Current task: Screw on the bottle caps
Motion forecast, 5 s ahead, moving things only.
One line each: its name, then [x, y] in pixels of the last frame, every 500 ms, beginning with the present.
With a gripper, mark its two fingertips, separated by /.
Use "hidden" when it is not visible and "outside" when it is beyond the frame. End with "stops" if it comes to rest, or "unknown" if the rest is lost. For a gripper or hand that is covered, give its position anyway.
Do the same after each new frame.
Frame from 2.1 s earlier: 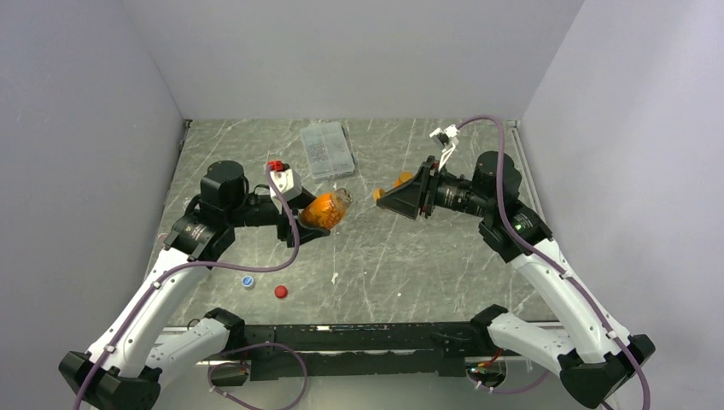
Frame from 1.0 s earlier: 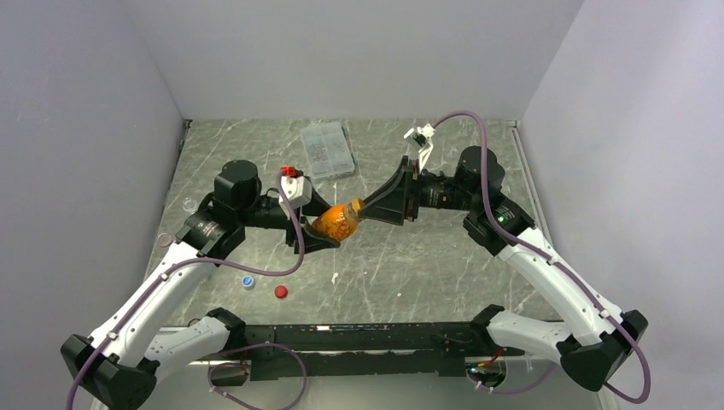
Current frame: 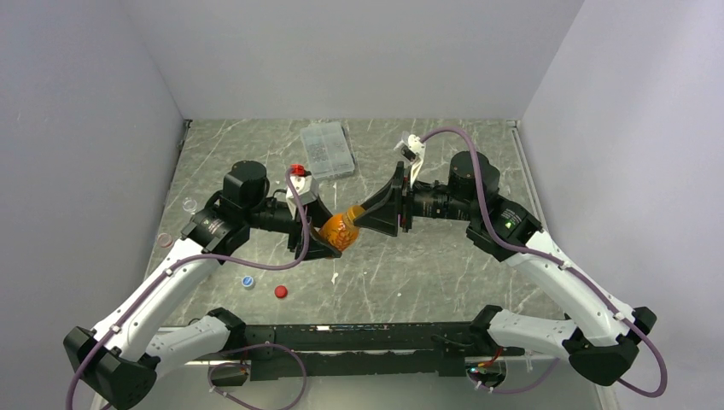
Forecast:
orange bottle: [340, 229] [341, 224] [346, 219] hidden hidden hidden [363, 258] stops
orange bottle cap: [355, 212] [354, 207] [358, 205] hidden hidden hidden [372, 241] stops
robot's left gripper: [343, 229]/[341, 252] [339, 222]/[344, 244] [338, 209]/[350, 231] [342, 207]/[356, 227] [354, 206]/[368, 227] [364, 226]/[372, 248] [368, 258]/[366, 279] [369, 265]/[364, 286] [369, 265]/[364, 286] [368, 266]/[364, 287] [366, 260]/[365, 280]
robot's right gripper: [354, 220]/[358, 210] [349, 211]/[355, 203] [350, 199]/[360, 197] [356, 202]/[368, 204] [344, 203]/[374, 206] [365, 201]/[393, 192] [369, 244]/[381, 221] [370, 254]/[379, 233] [367, 254]/[375, 235] [367, 253]/[373, 238] [367, 247]/[372, 236]

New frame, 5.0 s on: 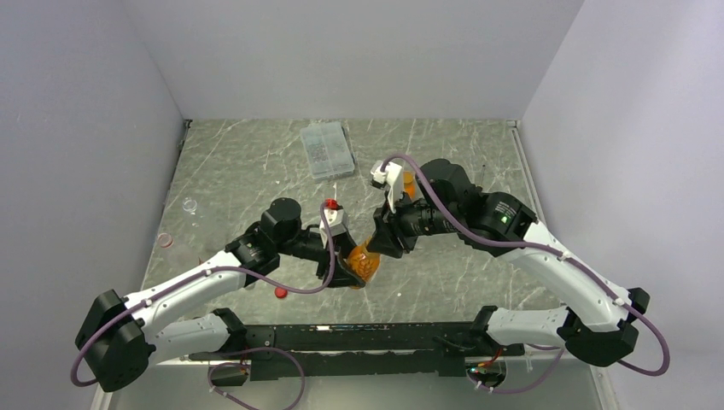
orange bottle: [363, 262] [361, 250] [362, 248] [362, 247] [361, 247] [362, 249] [362, 250] [362, 250] [360, 224] [363, 208] [361, 213]
orange bottle cap: [372, 242] [369, 232] [370, 230] [370, 230] [370, 230] [370, 231] [370, 232] [370, 231] [367, 209] hidden [368, 199]
robot's left gripper: [367, 262]/[365, 282] [363, 250]/[365, 271] [364, 247]/[367, 268] [364, 247]/[367, 268] [366, 247]/[367, 269] [366, 249]/[366, 271] [366, 250]/[366, 272] [366, 249]/[366, 271] [357, 226]/[365, 246] [355, 202]/[368, 220] [356, 206]/[369, 224]
robot's right gripper: [367, 248]/[373, 237] [365, 241]/[372, 232] [364, 239]/[372, 227] [366, 237]/[381, 217] [367, 245]/[387, 219] [363, 241]/[377, 221] [362, 240]/[374, 223] [363, 237]/[372, 226] [361, 213]/[373, 207] [365, 187]/[379, 187] [369, 185]/[403, 181]

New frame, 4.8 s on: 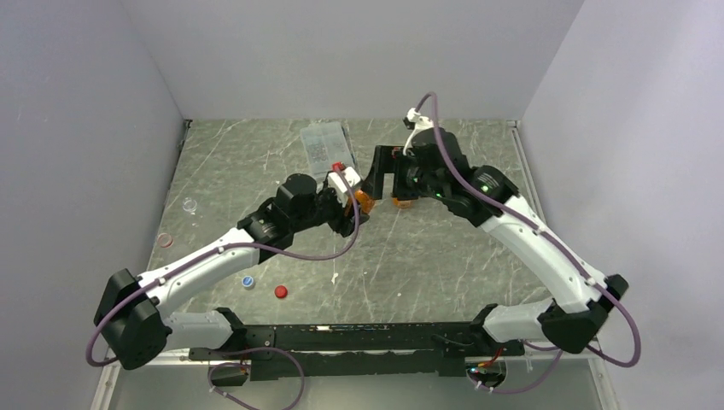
orange bottle: [361, 204] [362, 234] [363, 258] [363, 255] [361, 238] [359, 217] [359, 214] [360, 242] [361, 254] [362, 255] [363, 248]
orange bottle cap: [366, 191] [370, 218] [373, 239] [373, 236] [370, 221] [365, 203] [365, 201] [368, 224] stops
robot's left gripper: [355, 199]/[369, 217] [369, 244]/[368, 265] [369, 261]/[362, 281] [369, 260]/[362, 281] [364, 241]/[366, 262] [354, 213]/[365, 232] [353, 211]/[365, 228] [367, 248]/[365, 268] [368, 257]/[361, 277] stops
robot's right gripper: [364, 185]/[397, 184] [376, 235]/[391, 207] [371, 250]/[375, 223] [369, 246]/[372, 229] [365, 227]/[372, 218] [358, 196]/[370, 195] [359, 190]/[390, 185] [370, 237]/[378, 211] [368, 244]/[368, 222] [367, 244]/[367, 225] [365, 240]/[366, 228]

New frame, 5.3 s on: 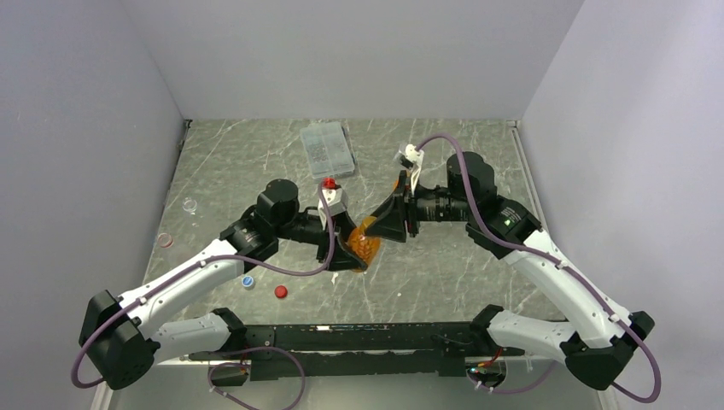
orange bottle: [363, 242] [357, 223] [352, 211] [358, 213] [379, 204] [444, 190] stops
orange bottle cap: [370, 224] [366, 216] hidden hidden [374, 190] hidden hidden hidden hidden hidden hidden
robot's left gripper: [368, 244]/[367, 264] [356, 219]/[364, 238] [352, 209]/[363, 228] [352, 214]/[363, 232] [337, 201]/[360, 226] [308, 184]/[340, 201] [294, 190]/[327, 205] [288, 193]/[322, 206] [285, 190]/[320, 203] [230, 189]/[272, 190] [176, 195]/[212, 185]
robot's right gripper: [364, 229]/[368, 218] [352, 201]/[364, 196] [349, 206]/[370, 201] [355, 201]/[369, 199] [386, 180]/[401, 179] [449, 172]/[463, 176] [444, 173]/[457, 175] [443, 179]/[455, 181] [436, 180]/[462, 184] [434, 163]/[465, 169] [402, 175]/[432, 176]

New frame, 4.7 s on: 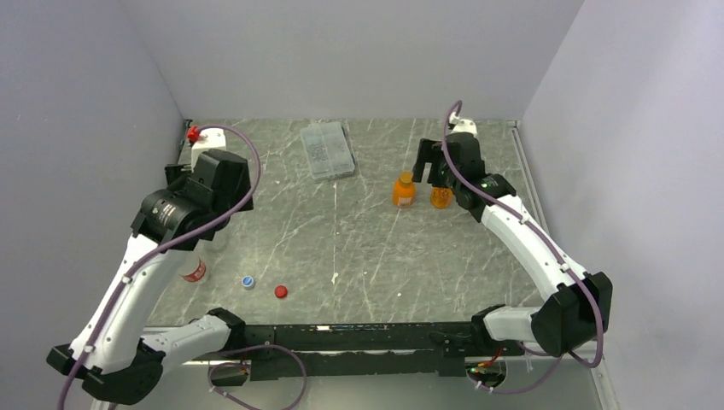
clear plastic bottle: [206, 227] [206, 227] [206, 227] [206, 227] [237, 215] [278, 205] [307, 202] [322, 197] [338, 187] [331, 175] [323, 171]
robot's left gripper: [193, 198]/[236, 193] [174, 196]/[200, 185] [181, 200]/[200, 191] [189, 202]/[198, 197] [224, 196]/[232, 192] [274, 187]/[282, 185] [303, 192]/[310, 191] [297, 189]/[322, 187] [280, 170]/[310, 177] [305, 187]/[328, 200] [308, 185]/[331, 197]
robot's right gripper: [415, 168]/[447, 172] [399, 176]/[428, 177] [398, 181]/[426, 181] [395, 184]/[423, 184] [379, 192]/[407, 189] [328, 229]/[351, 206] [305, 234]/[325, 209] [308, 219]/[317, 211] [336, 178]/[347, 177] [316, 160]/[327, 161] [310, 164]/[322, 165]

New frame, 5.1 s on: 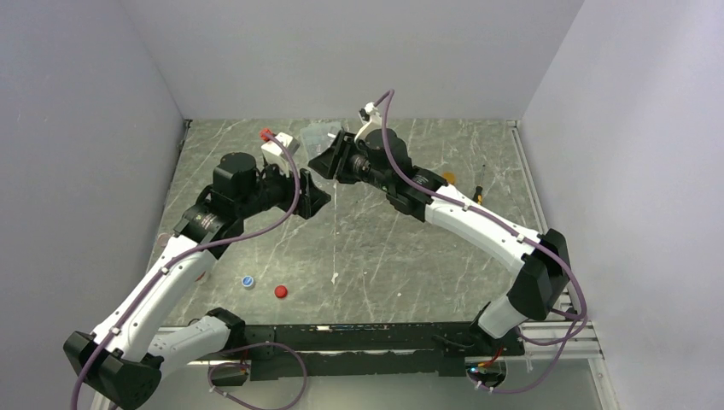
clear plastic bottle: [322, 171] [317, 171] [306, 170] [263, 136] [250, 133] [248, 133] [248, 133] [253, 135] [285, 137] [319, 153] [308, 180]
robot's left gripper: [307, 184]/[331, 197] [309, 183]/[329, 194] [303, 184]/[316, 190] [262, 145]/[279, 148] [248, 144]/[266, 147] [248, 145]/[265, 148] [247, 145]/[265, 148] [250, 148]/[268, 151] [277, 152]/[293, 157] [324, 161]/[333, 172] [316, 188]/[326, 197]
robot's right gripper: [310, 164]/[322, 166] [303, 169]/[315, 171] [312, 161]/[341, 163] [307, 214]/[333, 201] [254, 277]/[267, 256] [243, 289]/[252, 272] [242, 289]/[249, 274] [249, 285]/[254, 276] [293, 239]/[301, 232] [365, 225]/[374, 221] [375, 223]/[384, 220]

